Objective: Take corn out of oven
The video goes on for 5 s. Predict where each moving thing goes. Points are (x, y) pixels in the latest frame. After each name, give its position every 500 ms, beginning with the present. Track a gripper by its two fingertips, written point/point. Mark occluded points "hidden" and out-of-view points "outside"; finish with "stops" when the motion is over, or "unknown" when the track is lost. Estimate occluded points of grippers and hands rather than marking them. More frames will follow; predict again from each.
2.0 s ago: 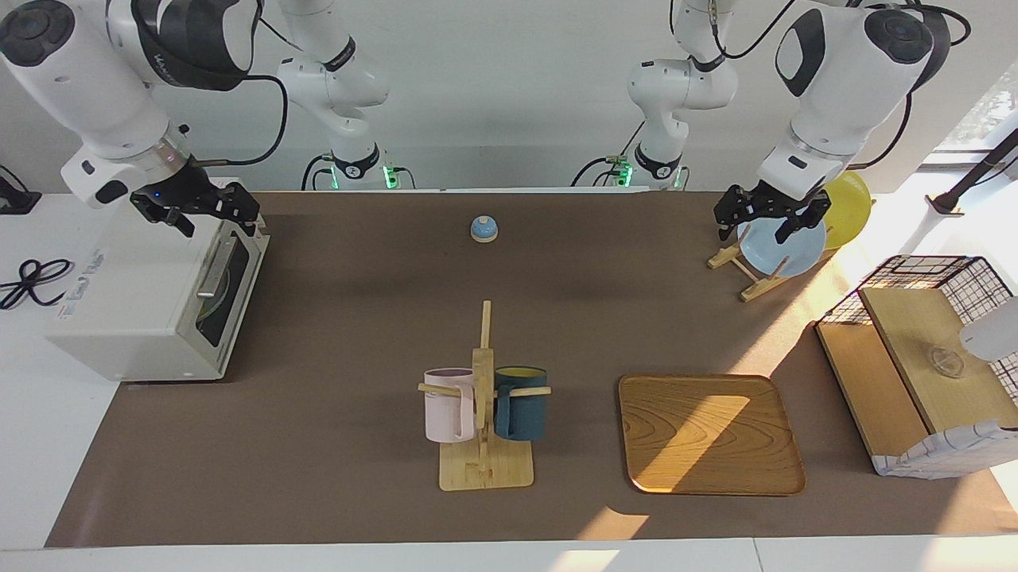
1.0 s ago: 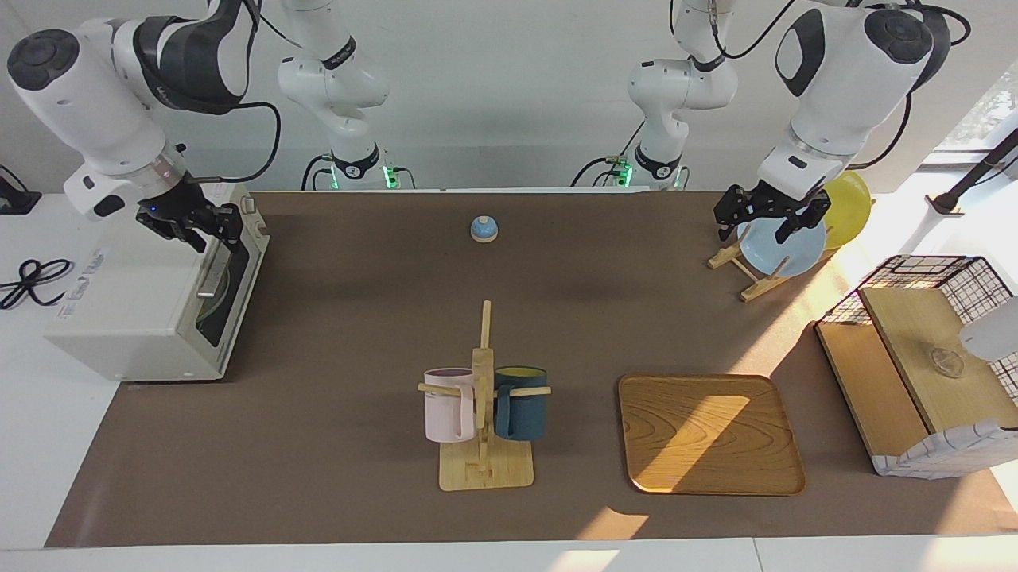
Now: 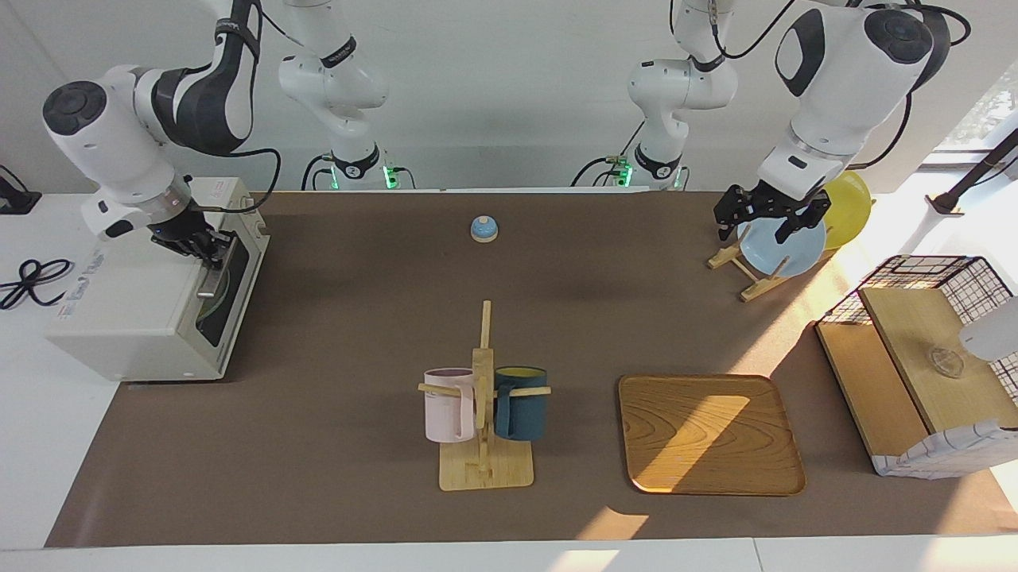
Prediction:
oven door with glass window: (224, 296) (227, 294) (259, 301) (271, 306) (277, 313) stops
pale green plate: hidden hidden (216, 294) (218, 294) (223, 296) (224, 296) (225, 296) (234, 296) (249, 299) (399, 297) (452, 300)
yellow corn cob: hidden hidden (218, 286) (221, 287) (229, 289) (231, 291) (231, 291) (239, 294) (253, 296) (394, 298) (443, 301)
robot's right gripper: (216, 265)/(217, 265) (259, 274)/(259, 274) (310, 310)/(311, 310) (320, 322)/(321, 322) (336, 317)/(337, 317) (284, 296)/(304, 298) (270, 293)/(302, 293) (282, 294)/(288, 294) (328, 291)/(329, 290) (456, 285)/(457, 285) (521, 297)/(522, 298)

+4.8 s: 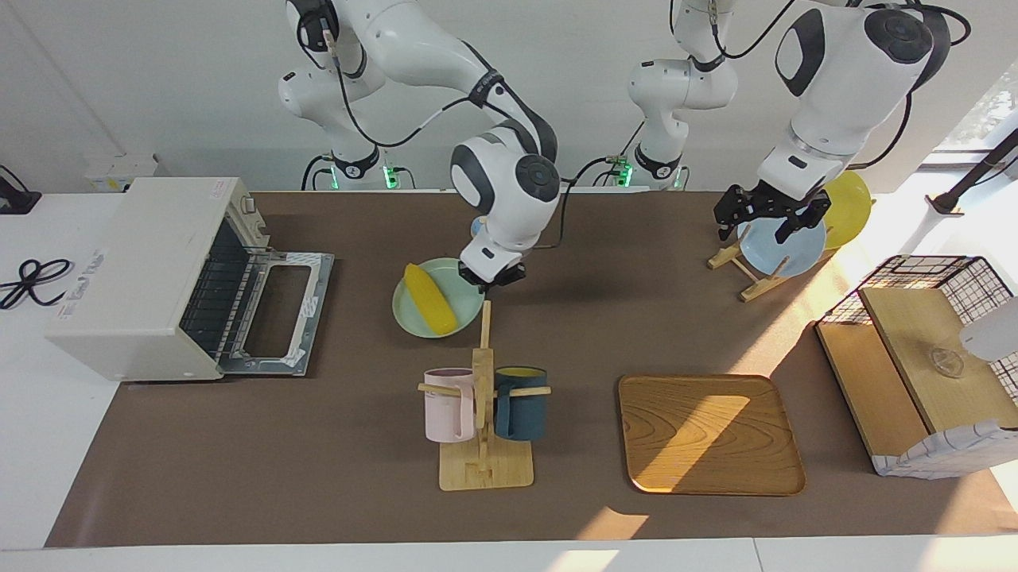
oven door with glass window: (277, 313) (277, 313) (277, 313) (277, 313) (277, 313) (277, 313) (277, 313) (275, 310) (246, 294) (239, 294) (235, 294)
pale green plate: (437, 297) (469, 304) (480, 307) (480, 307) (480, 307) (480, 307) (480, 307) (480, 307) (481, 307) (484, 315) (485, 319)
yellow corn cob: (429, 299) (459, 303) (469, 305) (469, 305) (469, 305) (469, 305) (471, 306) (472, 308) (479, 310) (517, 315) (578, 330)
robot's left gripper: (727, 237)/(779, 239) (727, 237)/(779, 239) (723, 237)/(775, 239) (623, 232)/(672, 231) (497, 246)/(540, 245) (447, 293)/(489, 290) (449, 313)/(491, 311) (452, 317)/(491, 316) (464, 321)/(488, 321) (504, 327)/(529, 326) (602, 350)/(628, 350)
robot's right gripper: (507, 296)/(508, 296) (514, 302)/(527, 303) (442, 305)/(443, 305) (368, 316)/(368, 316) (343, 314)/(344, 314) (327, 313)/(327, 313) (324, 314)/(324, 314) (322, 310)/(322, 310) (268, 275)/(268, 275) (244, 263)/(245, 263) (232, 244)/(232, 244)

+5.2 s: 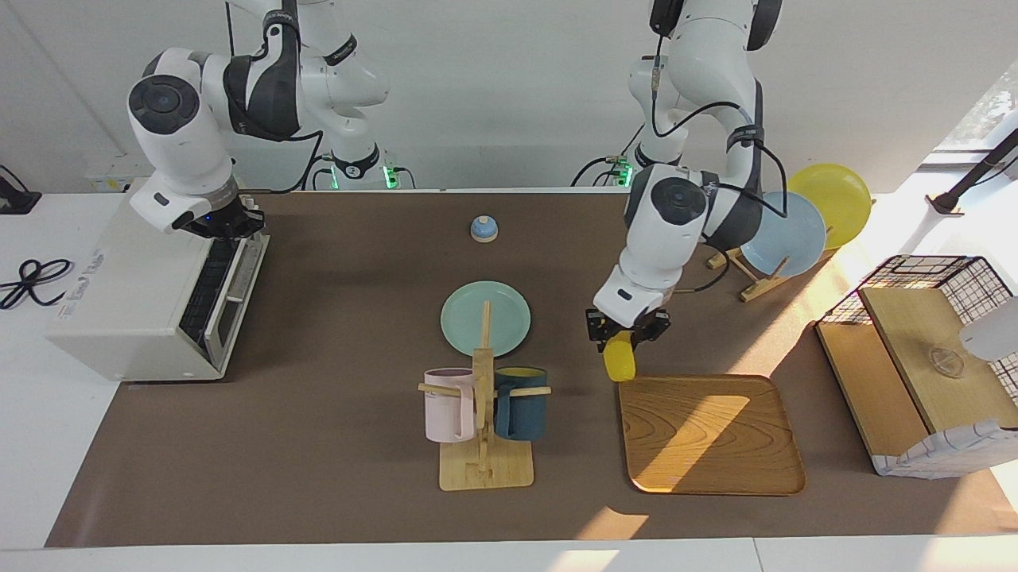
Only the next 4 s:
yellow corn cob: (619, 342) (699, 402) (707, 419) stops
robot's left gripper: (641, 362)/(668, 362) (689, 418)/(716, 419) (694, 434)/(720, 436) (696, 433)/(742, 436) (716, 402)/(767, 404) (744, 303)/(797, 302) (743, 219)/(795, 218) (735, 211)/(786, 210) (730, 216)/(780, 216)
robot's right gripper: (240, 242)/(240, 242) (257, 263)/(258, 263) (260, 268)/(261, 268) (257, 266)/(258, 266) (249, 262)/(250, 262) (234, 243)/(235, 243) (253, 215)/(265, 214) (225, 219)/(278, 214) (227, 219)/(281, 214)

